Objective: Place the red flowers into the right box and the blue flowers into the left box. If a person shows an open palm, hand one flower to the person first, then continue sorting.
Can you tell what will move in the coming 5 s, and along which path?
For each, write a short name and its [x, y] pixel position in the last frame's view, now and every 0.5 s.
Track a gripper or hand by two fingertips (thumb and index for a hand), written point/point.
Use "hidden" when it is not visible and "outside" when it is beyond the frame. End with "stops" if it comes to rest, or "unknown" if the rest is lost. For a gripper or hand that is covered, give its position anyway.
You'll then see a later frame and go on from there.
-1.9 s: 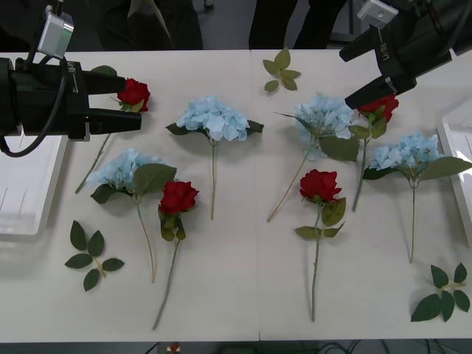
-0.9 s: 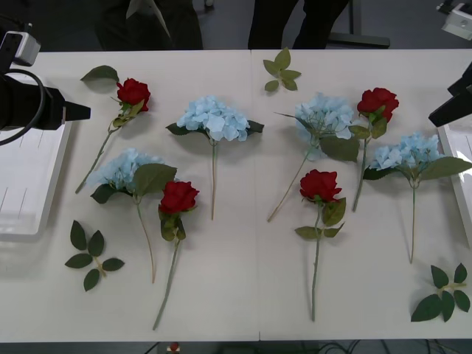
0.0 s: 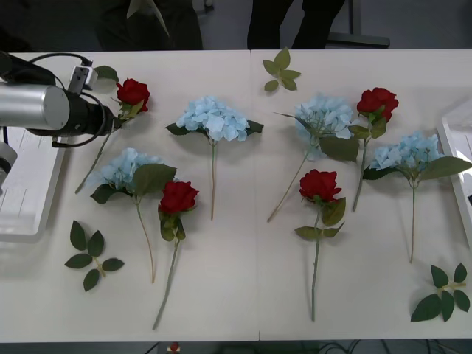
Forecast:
red rose: [120, 122] [120, 122] [123, 122] [129, 95] [140, 66] [167, 54] [240, 65] [252, 66] stops
left gripper: [121, 124]/[114, 121] [130, 145]/[111, 137] [128, 139]/[117, 135] [126, 108]/[121, 105] [142, 77]/[138, 75] [178, 70]/[175, 68] [256, 103]/[252, 99] [269, 105]/[266, 101] stops
right gripper: [469, 199]/[471, 159] [442, 205]/[466, 146] [421, 202]/[441, 170] [406, 202]/[426, 182] [405, 205]/[421, 188] [410, 208]/[420, 194] [414, 201]/[420, 193] [405, 202]/[418, 191] [400, 200]/[417, 187] [419, 184]/[428, 177] [422, 171]/[428, 159]

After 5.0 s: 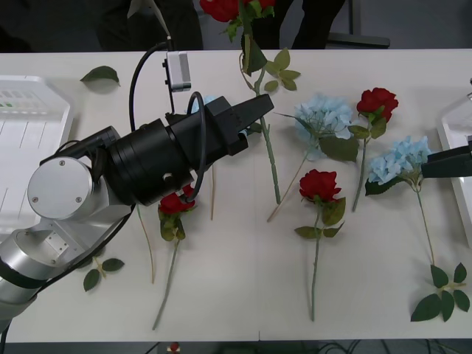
red rose: [254, 66] [253, 65] [253, 65] [253, 65] [252, 63] [252, 60] [252, 64] [280, 61] hidden hidden hidden
left gripper: [272, 103]/[269, 100] [272, 103]/[269, 99] [271, 103]/[268, 99] [271, 103]/[268, 99] [271, 102]/[268, 98] [271, 99]/[267, 95] [266, 107]/[243, 102] [165, 127]/[152, 124] [150, 158]/[138, 154] [150, 189]/[137, 185] [148, 207]/[133, 205]
right gripper: [422, 170]/[428, 158] [346, 187]/[341, 172] [287, 196]/[281, 178] [255, 194]/[254, 177] [247, 187]/[247, 178] [246, 182]/[246, 178] [246, 181]/[246, 178] [271, 165]/[271, 162] outside outside outside

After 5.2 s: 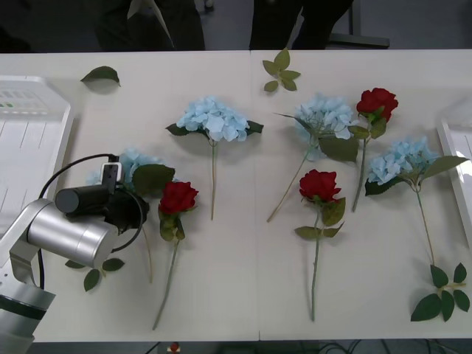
blue hydrangea: [414, 180] [414, 180] [414, 180] [414, 180] [414, 180] [414, 180] [414, 180] [414, 180] [414, 180] [414, 180] [421, 170]
blue hydrangea: [132, 193] [132, 195] [120, 183] [114, 176] stops
left gripper: [147, 211]/[131, 209] [137, 215]/[131, 214] [124, 206]/[119, 205] [117, 201]/[111, 199] stops
right gripper: outside outside outside outside outside outside [428, 205]/[443, 193] [409, 204]/[425, 193] [405, 203]/[421, 193] [406, 204]/[423, 194] [421, 194]/[427, 190]
human hand: outside [174, 6]/[201, 58] [186, 3]/[212, 63] [196, 1]/[221, 66] [203, 0]/[225, 65] [208, 0]/[229, 65] [211, 0]/[231, 67] [210, 0]/[231, 65] [210, 0]/[232, 62] [212, 0]/[233, 59] [209, 0]/[232, 58]

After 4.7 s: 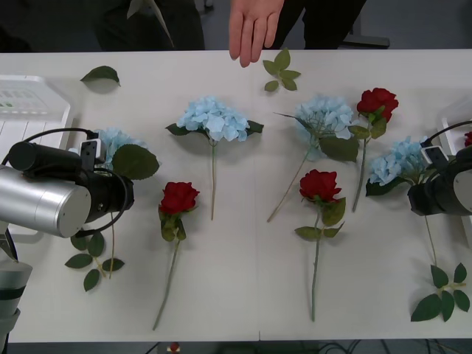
blue hydrangea: [414, 181] [426, 163] [434, 122] [399, 55] [341, 24] hidden hidden hidden hidden hidden hidden
blue hydrangea: [114, 176] [114, 176] [114, 176] [114, 176] [114, 176] [114, 176] [114, 176] [114, 176] [114, 176] [114, 176] [82, 150]
left gripper: [117, 201]/[111, 199] [117, 201]/[111, 199] [117, 201]/[111, 199] [117, 201]/[111, 199] [117, 201]/[111, 199] [117, 201]/[111, 199] [117, 201]/[111, 199] [117, 201]/[111, 199] [117, 201]/[111, 199] [117, 201]/[111, 199] [83, 170]/[78, 168]
right gripper: [415, 204]/[422, 198] [424, 188]/[431, 184] [426, 150]/[431, 146] [396, 63]/[399, 61] [358, 0]/[361, 0] outside outside outside outside [316, 1]/[321, 0] [326, 39]/[323, 31]
human hand: [212, 0]/[234, 58] [208, 0]/[230, 58] [205, 0]/[227, 58] [202, 0]/[224, 54] [219, 8]/[241, 45] [265, 29]/[287, 32] outside outside outside outside outside

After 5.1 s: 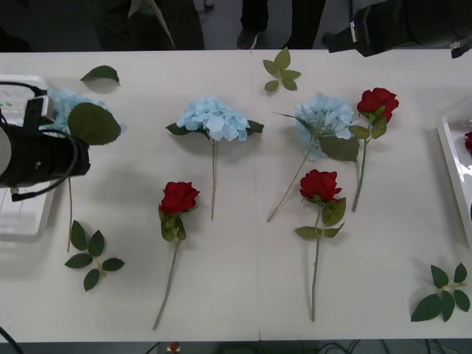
blue hydrangea: [74, 144] [9, 60] hidden hidden [5, 151] stops
red rose: [371, 131] [371, 131] [371, 131] [371, 131] [371, 131] [371, 133] [374, 135] [378, 132] [418, 94] hidden hidden
red rose: [174, 233] [174, 233] [174, 233] [174, 233] [174, 233] [174, 233] [174, 233] [174, 233] [175, 234] [185, 242] [187, 248]
left gripper: [75, 162]/[70, 161] outside outside outside outside [97, 126]/[88, 124] [141, 157]/[131, 155] [175, 204]/[162, 201] [179, 230]/[163, 223] [183, 246]/[165, 236] [190, 255]/[170, 245]
right gripper: [329, 49]/[323, 38] [353, 92]/[363, 77] [358, 109]/[368, 96] [353, 117]/[369, 108] [356, 131]/[373, 123] [357, 143]/[376, 136] [366, 146]/[377, 143] [373, 143]/[379, 141] [415, 110]/[421, 108] outside outside

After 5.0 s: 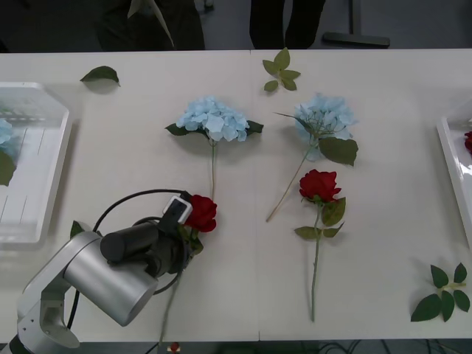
red rose: [187, 248] [187, 249] [176, 230] [165, 211] [178, 165] [219, 88] [266, 71] [291, 61] [294, 59] stops
left gripper: [190, 255]/[170, 245] [191, 260]/[184, 257] [180, 235]/[173, 232] [169, 210]/[163, 207] [185, 163]/[180, 160] [232, 90]/[227, 87] [278, 72]/[274, 68] [301, 60]/[297, 56] [305, 58]/[301, 54] stops
right gripper: outside outside outside outside outside [449, 121]/[456, 117] [399, 116]/[404, 125] [382, 134]/[385, 139] [353, 160]/[357, 159] [318, 163]/[314, 161] [287, 171]/[288, 175]

